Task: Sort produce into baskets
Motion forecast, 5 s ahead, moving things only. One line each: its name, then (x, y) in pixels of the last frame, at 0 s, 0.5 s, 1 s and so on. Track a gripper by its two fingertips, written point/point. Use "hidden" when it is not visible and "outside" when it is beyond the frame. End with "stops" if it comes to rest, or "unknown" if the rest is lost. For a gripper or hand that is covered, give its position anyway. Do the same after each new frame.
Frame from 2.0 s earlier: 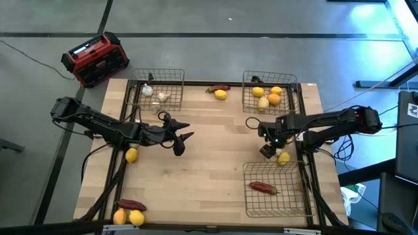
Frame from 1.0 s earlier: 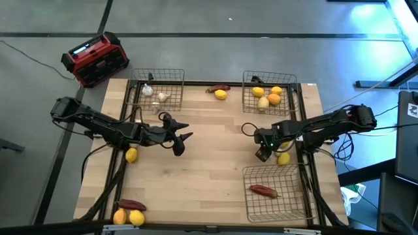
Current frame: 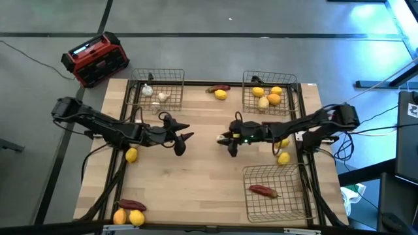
white garlic bulb: (221, 138) (212, 133) (212, 135) (208, 136) (205, 137) (201, 138) (178, 110) (168, 80) (164, 74) hidden hidden
robot's left gripper: (190, 127)/(194, 134) (200, 138)/(202, 145) (205, 138)/(207, 145) (207, 138)/(208, 143) (207, 142)/(207, 143) (202, 143)/(202, 143) (179, 115)/(180, 116) (169, 83)/(170, 83) (163, 79)/(164, 80) (162, 88)/(163, 88) (160, 92)/(161, 92)
robot's right gripper: (218, 141)/(220, 137) (210, 134)/(211, 130) (210, 137)/(210, 132) (206, 140)/(206, 135) (204, 140)/(205, 135) (209, 148)/(209, 137) (208, 149)/(210, 139) (206, 154)/(207, 144) stops

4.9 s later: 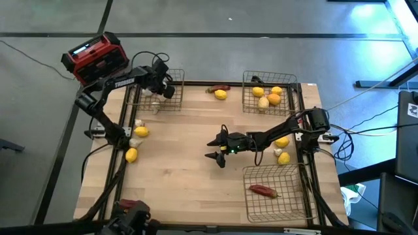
robot's left gripper: (161, 91)/(162, 91) (159, 93)/(160, 93) (158, 92)/(161, 94) (161, 83)/(165, 85) (177, 102)/(180, 106) (177, 136)/(178, 142) (180, 138)/(181, 143) (184, 146)/(183, 155) (168, 171)/(166, 181) (144, 188)/(142, 198) (132, 198)/(129, 208)

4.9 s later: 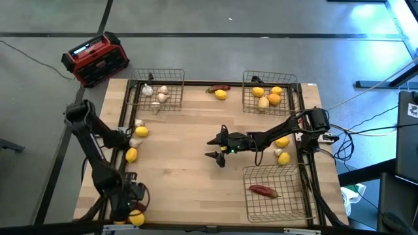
dark red pepper: (132, 205) (132, 205) (132, 205) (132, 205) (156, 169) (174, 155) (190, 150) (193, 149) (203, 148) (224, 146) (248, 156)
robot's left gripper: (133, 196)/(130, 206) (129, 198)/(126, 208) (131, 199)/(128, 209) (132, 192)/(130, 197) (151, 173)/(152, 179) (175, 151)/(177, 156) (195, 147)/(197, 152) (197, 148)/(199, 154) (196, 148)/(199, 157) (188, 146)/(191, 155) (189, 142)/(192, 152)
robot's right gripper: (205, 154)/(207, 144) (205, 154)/(207, 144) (205, 154)/(207, 144) (205, 154)/(207, 144) (204, 154)/(205, 145) (201, 154)/(199, 144) (194, 152)/(192, 141) (190, 151)/(189, 145) (191, 152)/(190, 147) (211, 151)/(210, 146) (244, 159)/(243, 154)

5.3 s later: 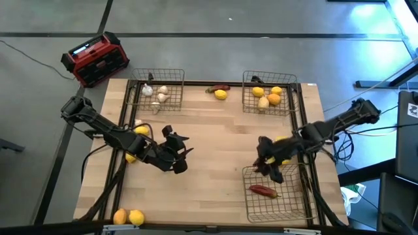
dark red pepper: (263, 167) hidden hidden hidden hidden (266, 185) (266, 182) (265, 181) (265, 180) stops
robot's right gripper: (255, 171)/(254, 166) (265, 184)/(266, 180) (266, 186)/(267, 182) (265, 187)/(266, 182) (264, 186)/(265, 180) (264, 187)/(266, 178) (267, 183)/(269, 173) (267, 188)/(269, 178) (268, 188)/(270, 179) (267, 185)/(269, 175) (264, 180)/(265, 169)

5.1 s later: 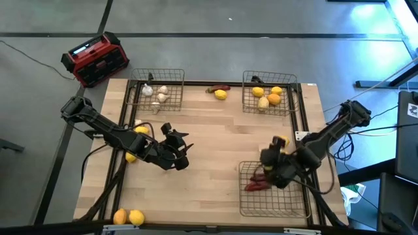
dark red pepper: (264, 178) (265, 189) (266, 196) stops
wire basket: (272, 189) (274, 198) (274, 203) stops
red pepper: (259, 186) (259, 197) (260, 203) stops
robot's left gripper: (189, 135)/(193, 144) (189, 135)/(193, 144) (189, 135)/(193, 144) (190, 133)/(194, 142) (174, 129)/(178, 137) (163, 123)/(166, 130) (150, 123)/(153, 131) (146, 125)/(146, 134) (141, 128)/(141, 136) (143, 132)/(143, 140) (142, 135)/(142, 138)
robot's right gripper: (259, 164)/(262, 153) (263, 164)/(265, 154) (263, 163)/(265, 153) (246, 156)/(249, 145) (239, 150)/(242, 140) (234, 140)/(239, 131) (233, 141)/(238, 131) (232, 145)/(236, 136) stops

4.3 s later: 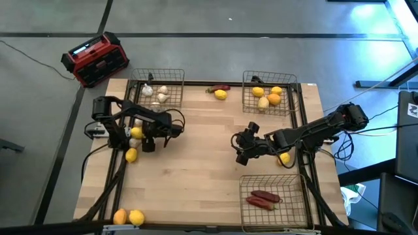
robot's left gripper: (143, 131)/(143, 139) (142, 134)/(141, 140) (147, 135)/(147, 136) (154, 132)/(154, 133) (149, 129)/(151, 134) (147, 125)/(151, 135) (152, 125)/(156, 136) (150, 124)/(156, 139) (137, 124)/(143, 139) (131, 124)/(133, 140) (133, 126)/(134, 141)

